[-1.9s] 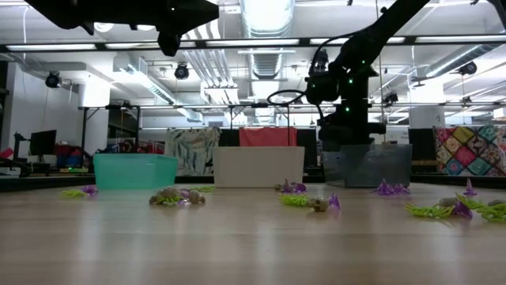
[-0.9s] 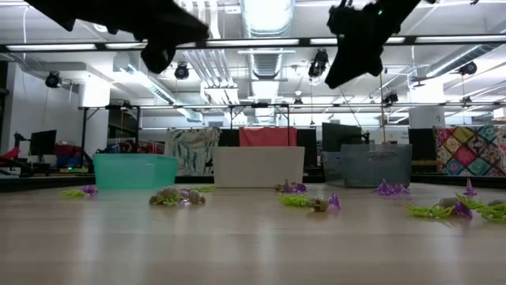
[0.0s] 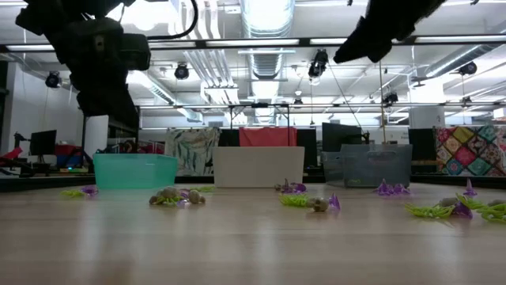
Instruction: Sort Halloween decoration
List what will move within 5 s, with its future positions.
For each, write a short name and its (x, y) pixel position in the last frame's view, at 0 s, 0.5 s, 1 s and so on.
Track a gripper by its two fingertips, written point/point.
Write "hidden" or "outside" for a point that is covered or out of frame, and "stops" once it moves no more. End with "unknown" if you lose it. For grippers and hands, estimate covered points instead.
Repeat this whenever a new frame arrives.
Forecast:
purple witch hat: (90, 190) (90, 190) (90, 190) (90, 190) (90, 190) (90, 190) (89, 190) (90, 189) (108, 171) (147, 128) (149, 135)
robot's left gripper: (134, 126)/(134, 123) (89, 145)/(88, 143) (95, 144)/(97, 142) (86, 165)/(87, 166) (96, 167)/(100, 170) (94, 178)/(98, 182) (90, 187)/(93, 192) (92, 189)/(93, 190) (111, 171)/(111, 171) (155, 118)/(155, 118) (147, 131)/(147, 131)
robot's right gripper: (339, 58)/(337, 61) (341, 65)/(339, 68) (337, 68)/(335, 70) (337, 68)/(335, 70) (336, 67)/(335, 70) (336, 67)/(335, 70) (336, 68)/(335, 70) (336, 68)/(335, 70) (336, 68)/(335, 70) (336, 68)/(335, 70) (334, 64)/(333, 67)

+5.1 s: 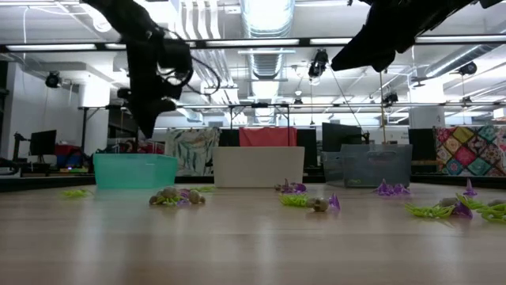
robot's left gripper: (147, 137)/(147, 137) (142, 159)/(142, 159) (140, 165)/(140, 165) (145, 169)/(145, 169) (152, 171)/(152, 171) (153, 171)/(153, 171) (151, 167)/(151, 168) (155, 128)/(156, 128) (184, 96)/(185, 95) (195, 110)/(195, 108) (202, 103)/(202, 101)
robot's right gripper: (334, 64)/(333, 67) (334, 64)/(333, 67) (334, 64)/(333, 67) (334, 64)/(333, 67) (334, 64)/(333, 67) (334, 64)/(333, 67) (334, 64)/(334, 67) (331, 55)/(331, 59) (329, 47)/(329, 52) (343, 54)/(342, 59) (376, 91)/(373, 96)

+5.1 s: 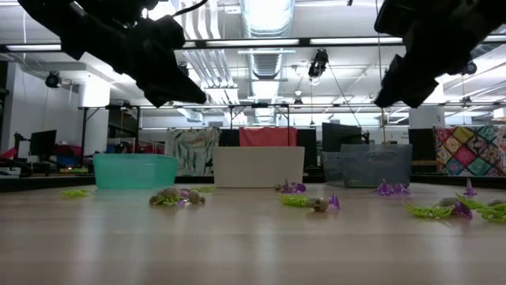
green plastic spider: (295, 199) (295, 199) (295, 199) (295, 199) (295, 199) (295, 199) (295, 199) (295, 199) (293, 194) (291, 189) (292, 193)
robot's left gripper: (203, 99)/(203, 97) (210, 70)/(209, 66) (229, 79)/(228, 74) (269, 148)/(269, 147) (278, 176)/(278, 175) (278, 181)/(278, 181) (282, 176)/(282, 175) (284, 173)/(284, 173) (283, 191)/(284, 191) (279, 197)/(279, 198) (280, 195)/(280, 195)
robot's right gripper: (385, 99)/(382, 105) (381, 135)/(377, 137) (334, 138)/(332, 139) (332, 137)/(331, 139) (329, 146)/(332, 152) (323, 143)/(326, 149) (320, 164)/(323, 170) (314, 170)/(318, 174) (309, 168)/(312, 173) (305, 170)/(314, 180) (303, 181)/(314, 192)

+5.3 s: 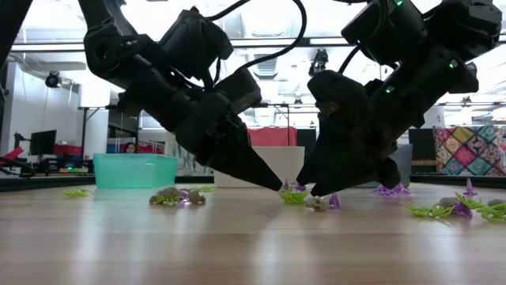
green plastic spider: (293, 196) (293, 196) (294, 196) (296, 194) (296, 193) (293, 185) (292, 165) (290, 145) (274, 114) (301, 109) (357, 138)
robot's left gripper: (277, 186)/(277, 186) (275, 187)/(275, 188) (277, 195)/(277, 196) (283, 193)/(283, 193) (283, 198)/(283, 199) (284, 197)/(284, 197) (277, 158)/(277, 158) (239, 80)/(238, 78) (209, 41)/(209, 38) stops
robot's right gripper: (302, 181)/(314, 192) (302, 182)/(313, 193) (299, 180)/(311, 192) (296, 185)/(307, 196) (297, 187)/(304, 194) (300, 189)/(300, 189) (297, 167)/(297, 167) (291, 141)/(291, 141) (270, 95)/(271, 96) (300, 105)/(300, 106) (366, 137)/(366, 137)

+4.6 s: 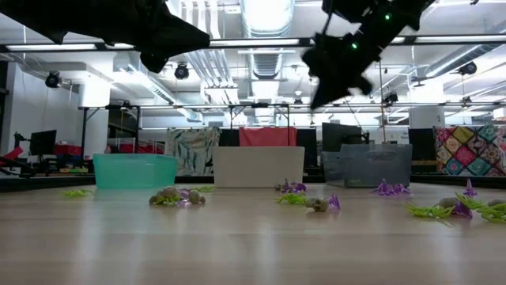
green plastic spider: (313, 112) (368, 144) hidden hidden hidden hidden hidden hidden hidden hidden hidden
robot's right gripper: (318, 110)/(318, 110) (368, 141)/(368, 141) (370, 146)/(371, 145) (361, 140)/(366, 137) (331, 110)/(336, 113) (360, 103)/(362, 107) (422, 123)/(425, 125) (475, 162)/(478, 161) (470, 178)/(473, 177) (465, 185)/(467, 184) (462, 183)/(462, 183)

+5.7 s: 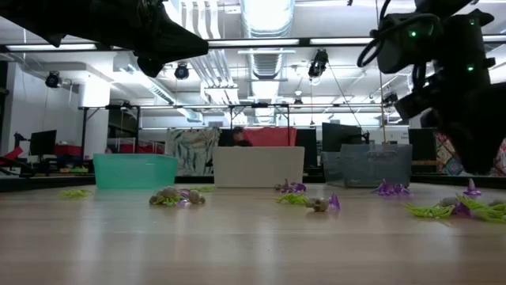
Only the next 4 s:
purple witch hat: (472, 189) (472, 189) (472, 189) (463, 183) (420, 160) (289, 88) (208, 80) (174, 113) (156, 131)
robot's left gripper: (206, 50)/(206, 47) (206, 49)/(206, 47) (206, 49)/(206, 47) (206, 49)/(206, 47) (208, 38)/(208, 35) outside outside outside outside
robot's right gripper: (487, 171)/(476, 170) (482, 178)/(471, 175) (482, 186)/(475, 184) (477, 185)/(477, 185) (423, 157)/(423, 157) (272, 68)/(272, 68) (205, 78)/(205, 78) (176, 112)/(176, 112) (159, 126)/(159, 126)

